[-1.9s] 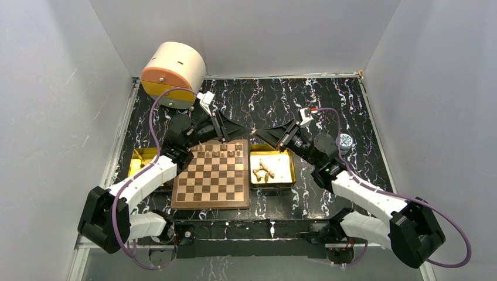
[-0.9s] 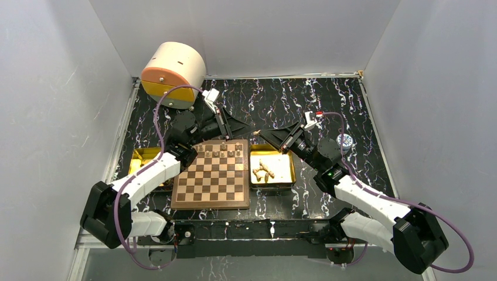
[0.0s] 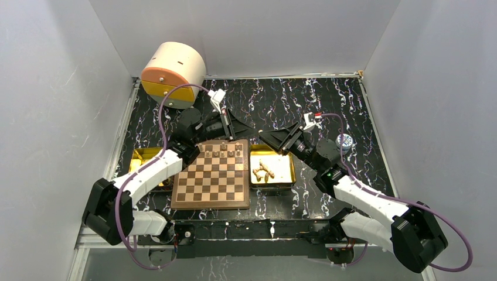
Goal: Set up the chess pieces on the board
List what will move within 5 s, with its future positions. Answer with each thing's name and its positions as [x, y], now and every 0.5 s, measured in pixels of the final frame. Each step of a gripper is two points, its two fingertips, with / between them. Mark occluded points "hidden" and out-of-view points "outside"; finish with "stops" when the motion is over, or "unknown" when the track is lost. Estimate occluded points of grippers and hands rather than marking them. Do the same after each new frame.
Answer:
light wooden pawn: [258, 131] [233, 127] [203, 142] [198, 152] stops
robot's left gripper: [258, 131]/[258, 131] [236, 125]/[238, 125] [197, 142]/[200, 141] [197, 153]/[199, 153] [198, 153]/[200, 153] [199, 153]/[201, 153] [199, 154]/[201, 154] [199, 154]/[201, 154] [199, 153]/[201, 153] [197, 153]/[203, 153] [196, 144]/[204, 144]
robot's right gripper: [260, 132]/[260, 135] [267, 142]/[275, 147] [269, 147]/[280, 152] [271, 146]/[283, 150] [272, 145]/[285, 149] [273, 144]/[286, 148] [274, 144]/[286, 148] [274, 143]/[286, 147] [274, 143]/[286, 147] [274, 143]/[286, 147] [272, 151]/[287, 156]

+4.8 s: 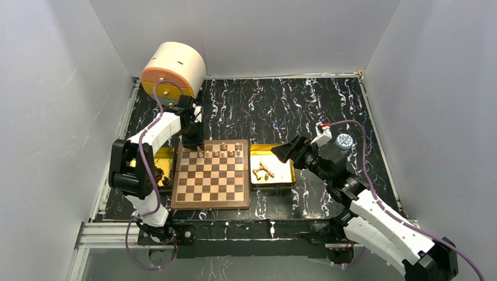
light wooden chess piece: [266, 178] [266, 178] [266, 178] [266, 178] hidden hidden hidden [238, 173] stops
robot's left gripper: [197, 150]/[204, 149] [194, 129]/[211, 128] [186, 142]/[206, 141] [179, 140]/[201, 139] [180, 141]/[201, 140] [181, 141]/[202, 140] [177, 141]/[198, 140] [176, 142]/[196, 140] [188, 142]/[204, 141] [217, 152]/[228, 155] [231, 163]/[240, 168]
robot's right gripper: [273, 148]/[287, 152] [268, 157]/[280, 158] [264, 171]/[271, 170] [266, 173]/[268, 172] [266, 165]/[267, 165] [257, 158]/[258, 158] [242, 168]/[243, 167] [236, 170]/[240, 169] [238, 166]/[246, 163] [263, 162]/[271, 160] [273, 160]/[281, 160]

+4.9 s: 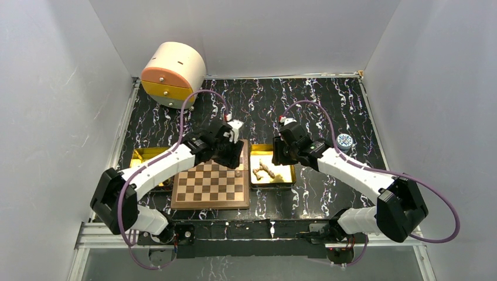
robot's left gripper: [229, 160]/[238, 164] [235, 165]/[241, 168] [236, 166]/[241, 170] [236, 168]/[241, 171] [237, 171]/[240, 173] [236, 155]/[239, 157] [225, 135]/[228, 136] [229, 137]/[232, 138] [231, 139]/[234, 139] [231, 141]/[234, 142] [230, 143]/[233, 144]

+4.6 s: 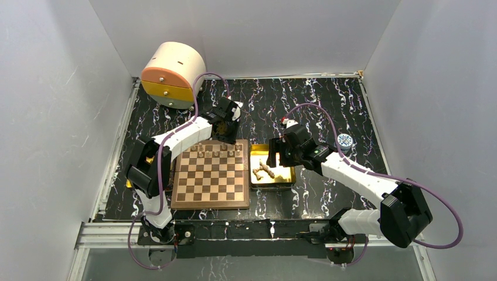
robot's left gripper: [231, 142]/[234, 143] [230, 143]/[233, 144] [230, 144]/[233, 145] [229, 144]/[233, 145] [229, 137]/[236, 139] [217, 118]/[234, 123] [201, 135]/[223, 141] [193, 131]/[216, 137] [192, 131]/[214, 137] [195, 132]/[215, 137] [218, 135]/[233, 138]
robot's right gripper: [267, 162]/[284, 160] [267, 162]/[284, 160] [267, 162]/[284, 160] [267, 162]/[284, 160] [269, 163]/[283, 162] [272, 166]/[281, 166] [274, 171]/[280, 171] [269, 170]/[274, 170] [266, 171]/[270, 170] [267, 169]/[270, 168] [271, 167]/[274, 166]

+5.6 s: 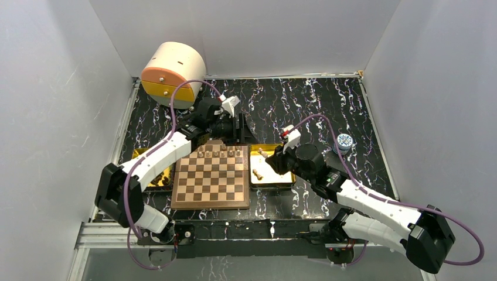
robot's left gripper: [248, 143]/[258, 142] [256, 146]/[262, 144] [258, 148]/[263, 146] [261, 150]/[262, 149] [258, 146]/[259, 146] [224, 134]/[226, 134] [189, 142]/[191, 142] [183, 152]/[185, 151] stops

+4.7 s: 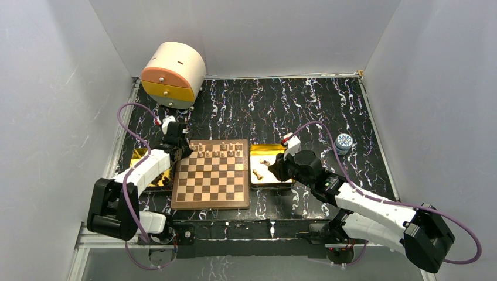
light wooden knight: [266, 162] [266, 162] [266, 164] [264, 162] [261, 158] [255, 146] [249, 138] [247, 136] stops
robot's left gripper: [183, 152]/[185, 151] [183, 153]/[185, 152] [182, 152]/[185, 151] [181, 152]/[189, 149] [192, 136]/[205, 132] [222, 127]/[227, 123] [238, 128]/[239, 122] [244, 130]/[244, 124] stops
robot's right gripper: [269, 167]/[271, 165] [269, 167]/[271, 166] [268, 168]/[270, 167] [268, 168]/[270, 167] [264, 163]/[266, 162] [256, 149]/[258, 148] [251, 142]/[253, 141] stops

